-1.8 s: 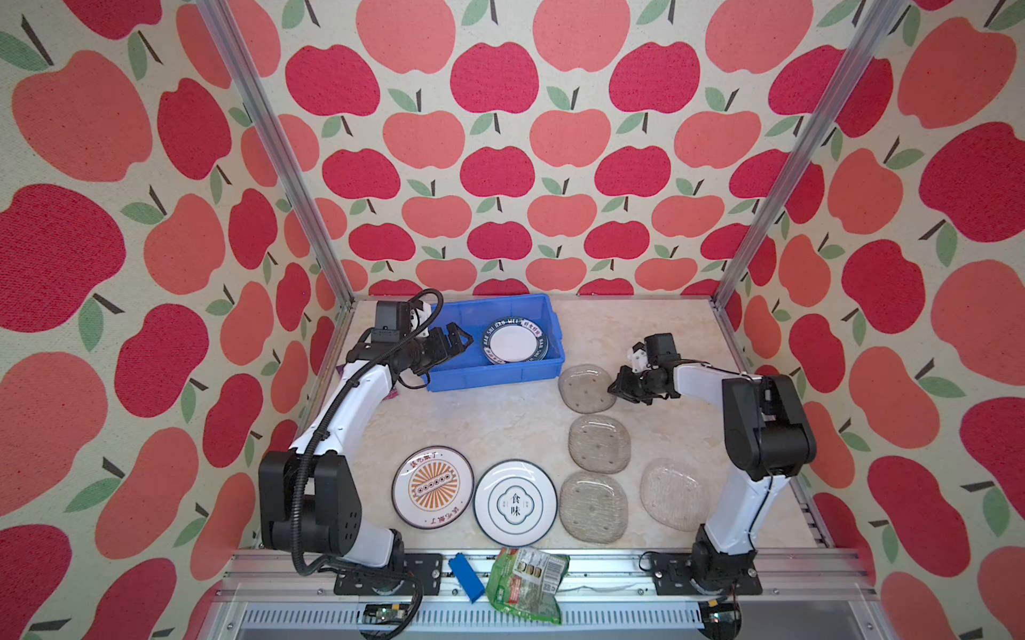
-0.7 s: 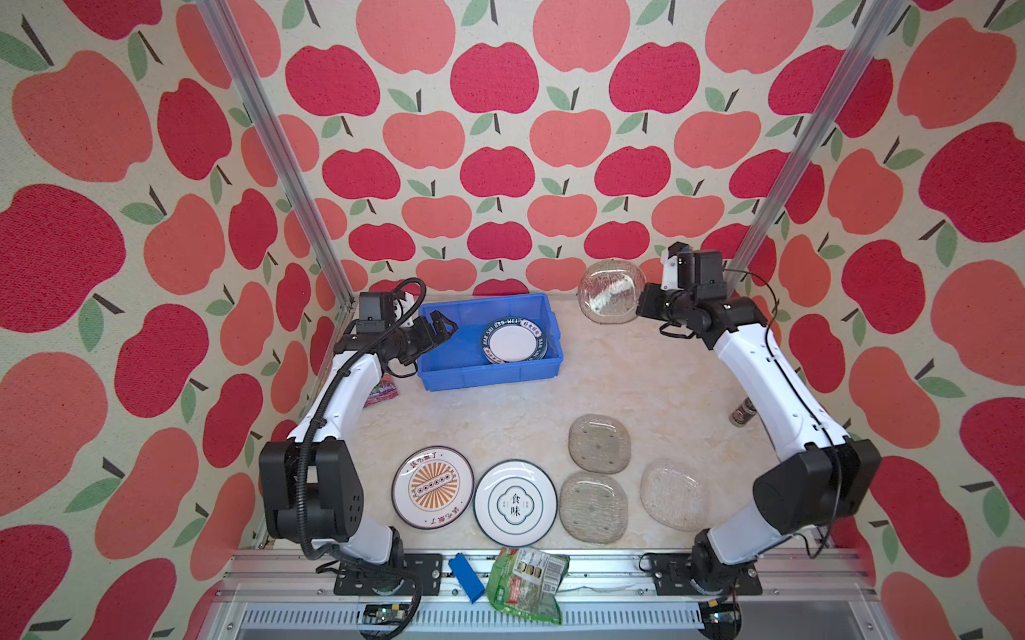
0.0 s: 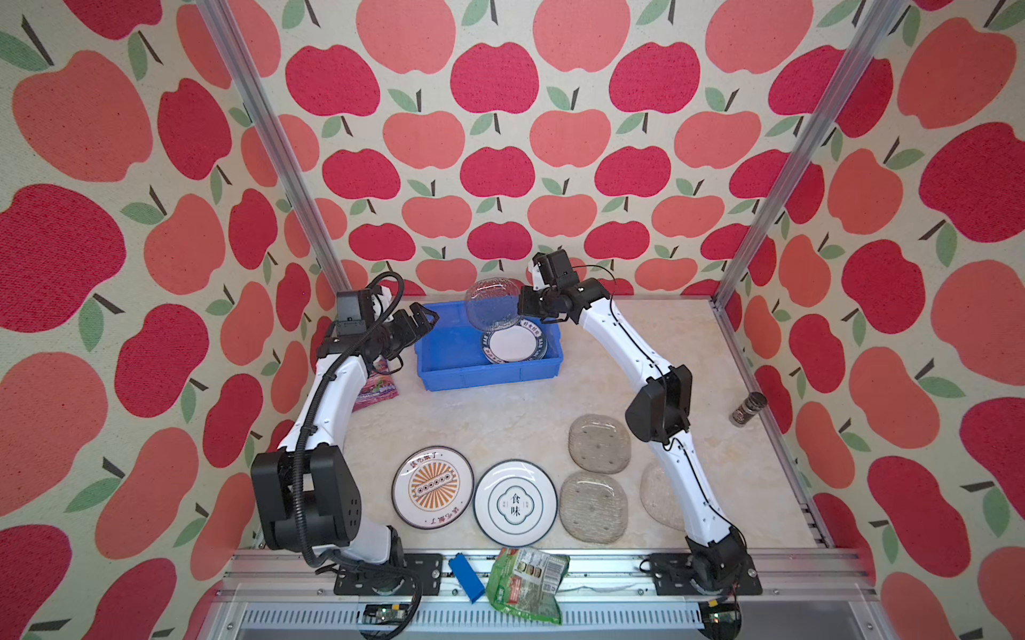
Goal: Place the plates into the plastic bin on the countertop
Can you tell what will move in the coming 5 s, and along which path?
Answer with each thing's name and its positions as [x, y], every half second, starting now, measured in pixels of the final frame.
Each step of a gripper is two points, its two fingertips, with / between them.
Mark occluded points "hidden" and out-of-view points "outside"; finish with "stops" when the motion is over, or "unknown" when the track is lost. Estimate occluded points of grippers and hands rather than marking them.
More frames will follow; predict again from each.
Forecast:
blue plastic bin: [489, 342] [489, 342] [489, 342] [496, 342] [506, 342] stops
smoky glass plate: [495, 304] [476, 333] [487, 323] [490, 319] [478, 327] [476, 343] [472, 354] stops
left gripper: [437, 318]/[416, 304] [432, 330]/[415, 315] [434, 350]/[419, 333] [443, 359]/[433, 341] [449, 360]/[437, 342] [453, 352]/[438, 336] [453, 350]/[439, 334] [453, 343]/[439, 327] [467, 341]/[456, 324] [496, 351]/[490, 331] [515, 359]/[510, 338]
right gripper: [519, 304]/[519, 312] [501, 328]/[500, 336] [512, 320]/[511, 327] [514, 317]/[514, 324] [503, 322]/[503, 330] [499, 337]/[499, 345] [493, 341]/[496, 350] [520, 314]/[528, 328] [573, 330]/[584, 345] [621, 397]/[631, 410] [623, 432]/[632, 442]

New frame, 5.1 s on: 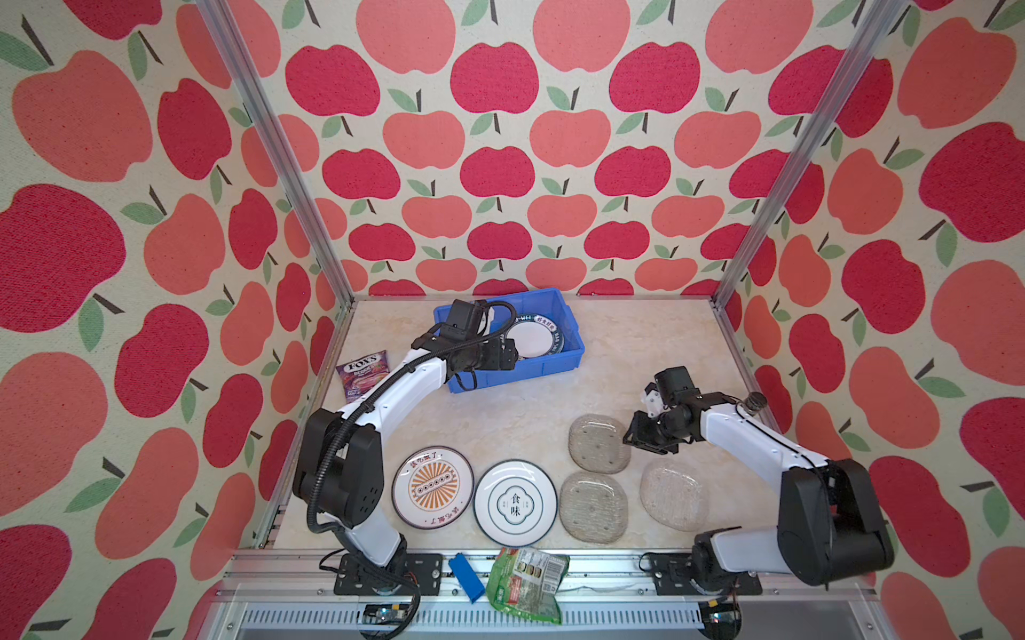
white plate with black characters: [516, 502] [516, 502] [516, 502] [516, 503] [516, 504] [514, 505] [513, 506] [512, 506] [511, 504] [513, 490] [524, 438]
left gripper: [517, 360]/[512, 339] [505, 398]/[494, 377] [500, 423]/[484, 404] [499, 428]/[482, 410] [498, 426]/[481, 408] [495, 423]/[477, 405] [492, 419]/[473, 402] [490, 418]/[470, 401] [488, 417]/[469, 399] [486, 406]/[467, 390] [485, 381]/[465, 367]
right gripper: [623, 437]/[633, 446] [588, 423]/[600, 431] [550, 436]/[562, 439] [529, 459]/[541, 458] [527, 472]/[537, 469] [528, 473]/[538, 471] [530, 471]/[540, 469] [529, 474]/[538, 471] [528, 474]/[536, 471] [535, 462]/[541, 462] [548, 416]/[554, 418]

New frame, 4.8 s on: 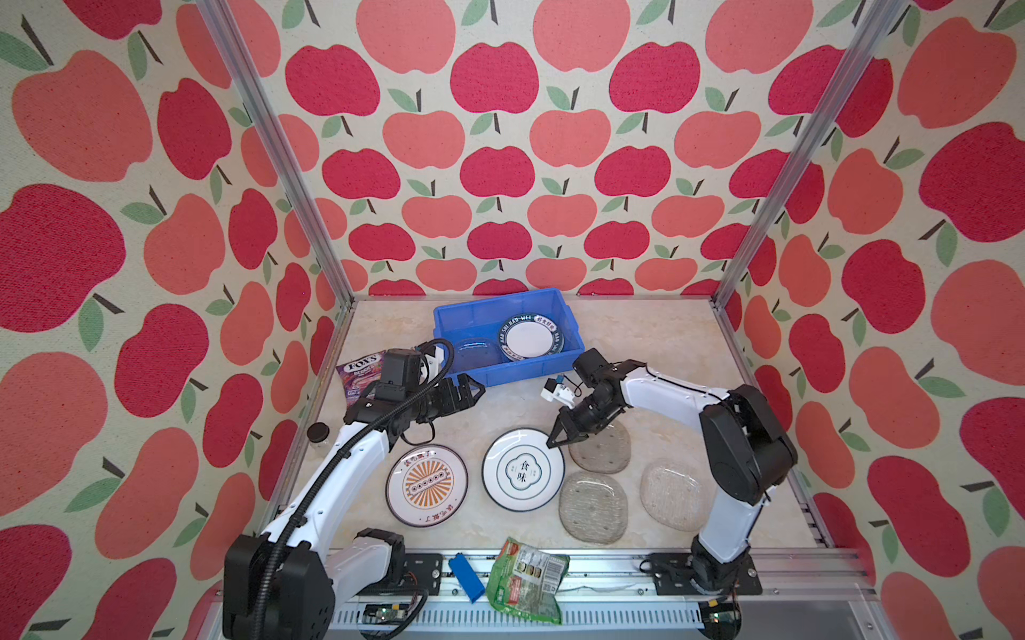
white plate with black characters: [524, 469] [524, 375] [527, 310] [528, 314] [530, 322] [532, 330] stops
left gripper: [485, 389]/[466, 374] [483, 366]/[464, 352] [484, 347]/[464, 336] [485, 349]/[464, 338] [483, 351]/[464, 339] [482, 354]/[462, 341] [481, 354]/[461, 341] [481, 354]/[462, 341] [478, 365]/[459, 350] [469, 390]/[451, 374] [460, 414]/[442, 397]
right gripper: [548, 443]/[554, 445] [550, 361]/[554, 365] [553, 304]/[556, 310] [554, 306]/[557, 312] [553, 313]/[557, 318] [552, 319]/[557, 324] [548, 322]/[557, 327] [546, 320]/[560, 327] [537, 334]/[553, 341] [515, 377]/[530, 382] [493, 420]/[507, 422]

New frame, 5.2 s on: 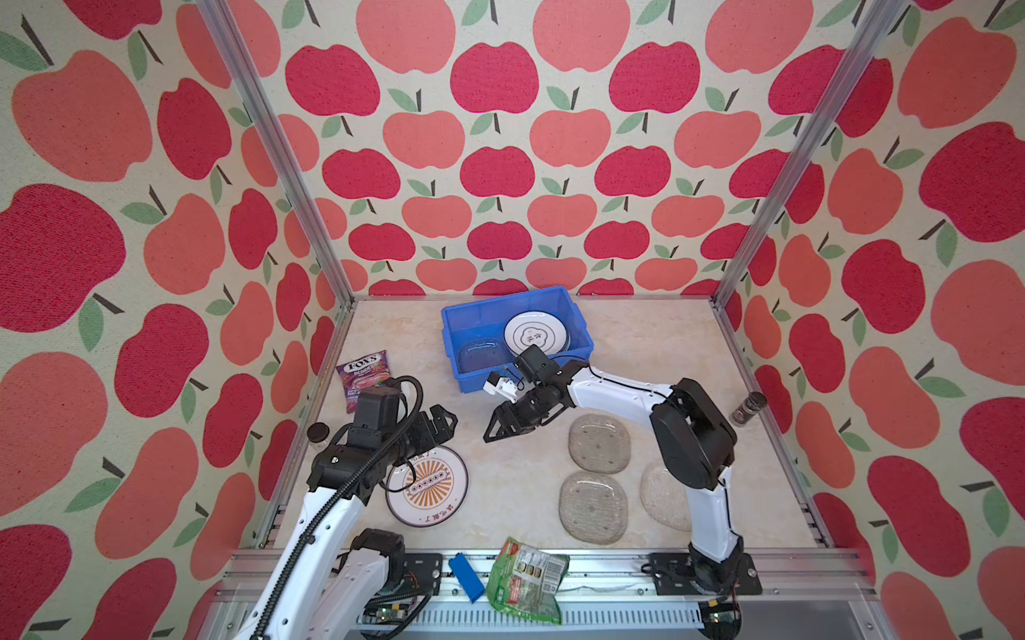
orange sunburst plate: [426, 485] [426, 485] [426, 485] [429, 483] [461, 453] [499, 379] [493, 366] [494, 355] [512, 331] [532, 318] [533, 330]
left gripper: [456, 424]/[439, 406] [455, 426]/[437, 408] [451, 425]/[434, 407] [450, 421]/[432, 403] [451, 395]/[433, 380] [456, 366]/[436, 353] [460, 362]/[441, 352] [464, 355]/[453, 348] [484, 329]/[476, 323] [506, 316]/[499, 309] [509, 326]/[502, 319]
right gripper: [484, 437]/[498, 438] [466, 463]/[478, 464] [455, 468]/[466, 469] [458, 469]/[466, 469] [493, 442]/[499, 444] [532, 381]/[537, 386] [524, 371]/[531, 378] [529, 359]/[538, 368] [561, 337]/[571, 351] [590, 328]/[601, 344] [591, 328]/[601, 344]

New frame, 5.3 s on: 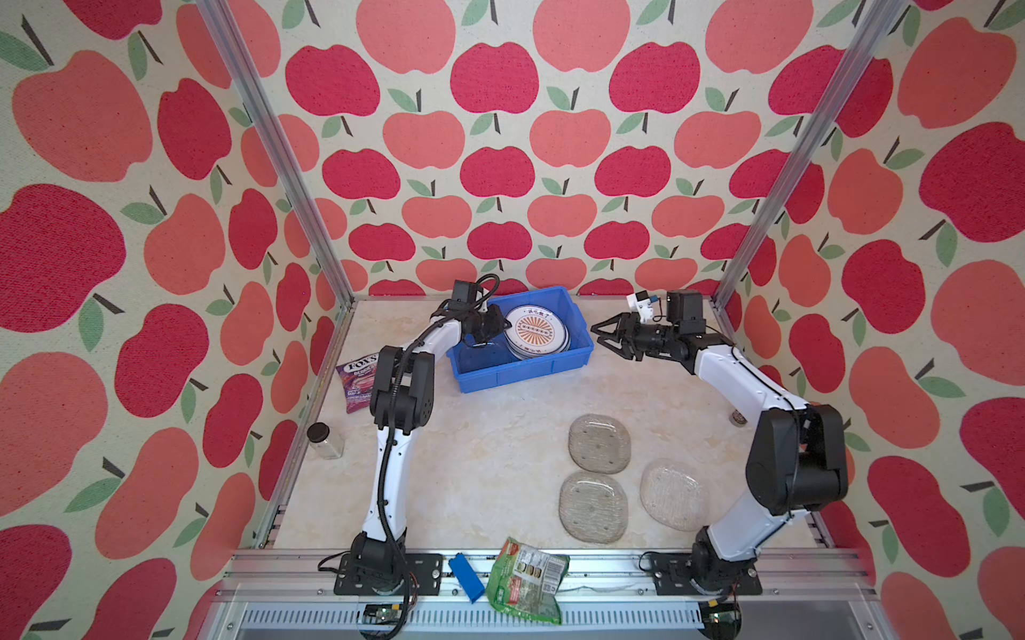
smoky glass plate: [599, 443] [599, 443] [599, 443] [599, 443] [599, 443] [599, 443] [599, 435] [597, 411] [591, 378] [555, 331] [517, 316]
left gripper: [511, 326]/[503, 317] [519, 321]/[508, 306] [525, 313]/[514, 295] [526, 311]/[515, 294] [509, 336]/[495, 317] [480, 352]/[466, 334] [460, 349]/[443, 333] [457, 348]/[440, 333] [456, 348]/[438, 334] [463, 357]/[446, 341] [468, 364]/[455, 344]
right gripper: [591, 328]/[601, 344] [590, 329]/[601, 345] [594, 338]/[605, 353] [611, 381]/[623, 393] [626, 428]/[639, 438] [626, 438]/[638, 446] [622, 432]/[632, 439] [622, 410]/[630, 415] [618, 376]/[623, 382] [581, 327]/[584, 333] [542, 311]/[544, 316]

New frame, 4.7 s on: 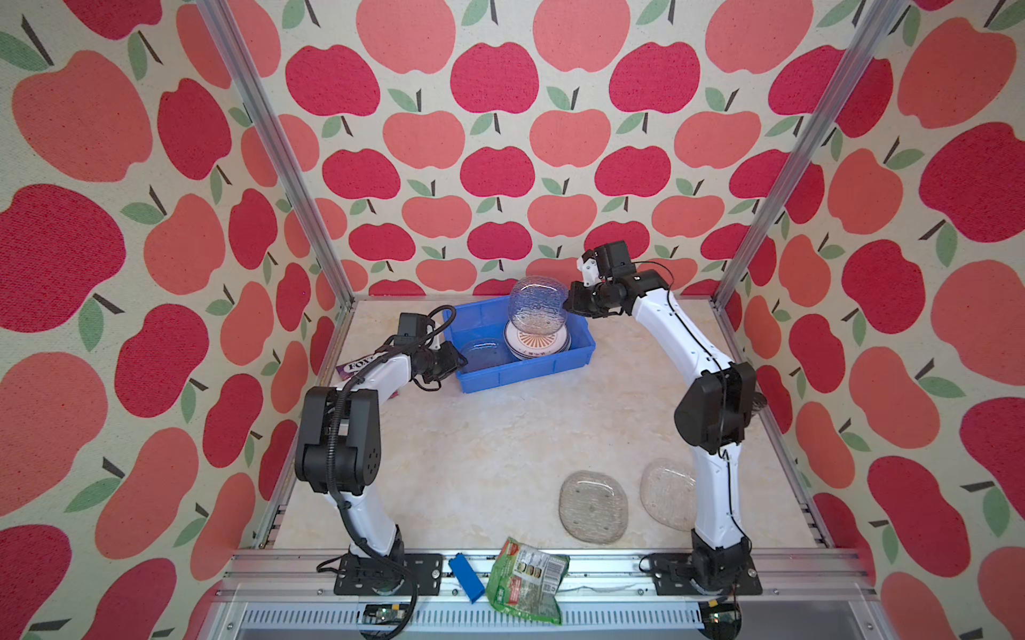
smoky glass plate: [538, 309] [507, 325] [499, 346] [495, 354] stops
right gripper: [564, 304]/[565, 310] [530, 320]/[534, 324] [521, 338]/[526, 343] [518, 348]/[523, 352] [511, 350]/[524, 355] [512, 350]/[524, 355] [510, 349]/[523, 354] [506, 345]/[519, 350] [503, 341]/[516, 346] [505, 363]/[517, 366] [498, 357]/[512, 360]

